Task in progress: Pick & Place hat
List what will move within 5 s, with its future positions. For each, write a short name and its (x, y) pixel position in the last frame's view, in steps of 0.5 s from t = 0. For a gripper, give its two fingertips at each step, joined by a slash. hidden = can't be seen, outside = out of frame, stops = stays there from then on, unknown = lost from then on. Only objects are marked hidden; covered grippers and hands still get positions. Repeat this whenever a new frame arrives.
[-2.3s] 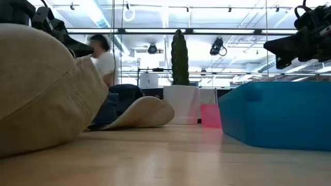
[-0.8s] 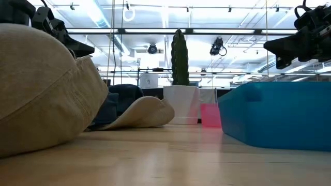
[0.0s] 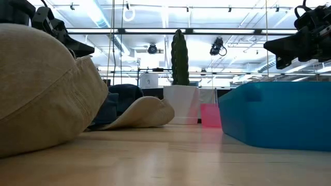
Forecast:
robot's left gripper: (94, 51)/(94, 51) (94, 51)/(94, 51) (94, 51)/(94, 51) (94, 50)/(94, 50) (95, 37)/(95, 37) outside outside outside (121, 3)/(121, 2) (80, 42)/(94, 36) (67, 80)/(87, 76)
robot's right gripper: (265, 45)/(263, 46) (265, 45)/(263, 46) (265, 45)/(263, 46) (265, 41)/(264, 42) (263, 22)/(262, 24) outside outside outside (227, 8)/(227, 13) (227, 13)/(229, 28) (220, 26)/(224, 40)

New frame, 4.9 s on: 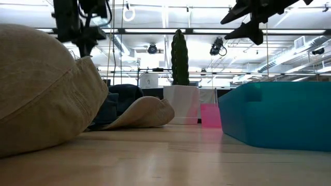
dark blue baseball cap: (117, 102) (118, 102) (117, 103) (114, 104) (115, 104) (118, 103) (119, 103) (119, 103) (119, 103) (123, 102) (128, 102)
beige baseball cap: (136, 113) (136, 113) (134, 112) (133, 109) (135, 109) (138, 110) (140, 111) (140, 111) (140, 110) (143, 110) (148, 111)
robot's left gripper: (66, 72)/(85, 69) (55, 98)/(77, 95) (67, 108)/(87, 103) (69, 116)/(86, 110) (76, 114)/(79, 113) (81, 108)/(81, 108) (74, 94)/(76, 93) (61, 103)/(80, 95) (69, 113)/(86, 105) (75, 123)/(91, 111) (87, 116)/(101, 99)
robot's right gripper: (221, 24)/(225, 38) (217, 22)/(220, 37) (216, 20)/(219, 35) (215, 21)/(218, 36) (215, 22)/(218, 37) (215, 22)/(218, 37) (215, 22)/(218, 37) (215, 22)/(218, 37) (212, 15)/(215, 31) (211, 13)/(214, 29) (211, 13)/(214, 29)

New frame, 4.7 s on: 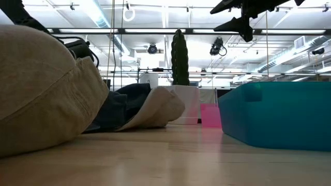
dark blue baseball cap: (126, 102) (130, 103) (138, 84) (146, 66) (149, 45) (151, 23) (153, 1) stops
beige baseball cap: (145, 110) (149, 112) (151, 113) stops
robot's left gripper: (77, 122)/(93, 108) (92, 113)/(104, 97) (103, 97)/(104, 95) (117, 53)/(117, 52) (117, 17)/(116, 16) outside outside outside outside outside (122, 1)/outside
robot's right gripper: (211, 13)/(214, 29) (211, 13)/(214, 29) (211, 13)/(214, 29) (211, 14)/(214, 30) (210, 15)/(215, 32) outside/(197, 13) outside/(179, 10) outside outside outside outside

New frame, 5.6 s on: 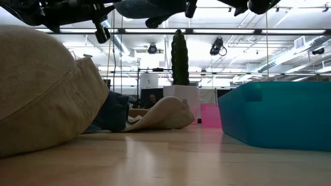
dark blue baseball cap: (154, 4) (154, 5) (159, 5) (196, 8) (239, 34) (241, 71) (242, 94) (243, 100) hidden hidden hidden
robot's left gripper: (123, 2)/(122, 2) (123, 4)/(122, 3) (124, 23)/(122, 12) (124, 28)/(122, 13) (125, 29)/(122, 14) (125, 30)/(123, 15) (125, 30)/(123, 15) stops
robot's right gripper: outside outside outside outside (229, 6)/(229, 6) (232, 46)/(232, 46) (235, 71)/(235, 71) (245, 84)/(245, 84) (246, 85)/(246, 85) (253, 93)/(253, 93) (252, 90)/(252, 90)

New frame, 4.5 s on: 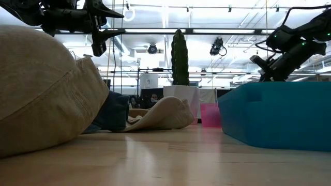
robot's left gripper: (125, 31)/(124, 17) (125, 32)/(124, 18) (125, 33)/(124, 19) (125, 34)/(125, 20) (125, 34)/(125, 20) (125, 34)/(125, 20) (125, 34)/(125, 20) (124, 38)/(123, 24) (120, 43)/(120, 28) (119, 35)/(119, 24) (102, 22)/(102, 22)
robot's right gripper: (253, 93)/(253, 93) (252, 90)/(252, 90) (252, 90)/(252, 90) (264, 102)/(265, 102) (267, 99)/(267, 99) (267, 98)/(268, 99) (257, 90)/(267, 99) (265, 76)/(275, 83) (265, 39)/(268, 44) (265, 31)/(265, 33) (262, 35)/(263, 36)

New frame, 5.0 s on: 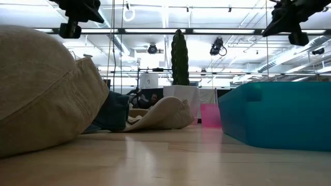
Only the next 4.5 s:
dark blue baseball cap: (97, 112) (97, 112) (97, 112) (97, 112) (95, 112) (83, 83) (107, 25) (132, 18) (142, 10) (147, 5)
robot's left gripper: (102, 22)/(102, 22) (70, 73)/(75, 69) (62, 101)/(76, 97) (65, 110)/(72, 108) (64, 106)/(64, 106) (68, 67)/(68, 67) (109, 23)/(109, 23) (127, 13)/(127, 13) (137, 5)/(137, 5) outside
robot's right gripper: (262, 35)/(263, 36) (261, 37)/(261, 38) (261, 36)/(261, 38) (261, 38)/(261, 39) (261, 38)/(261, 39) (259, 33)/(260, 35) (248, 6)/(248, 17) outside/(224, 14) outside/(201, 6) outside

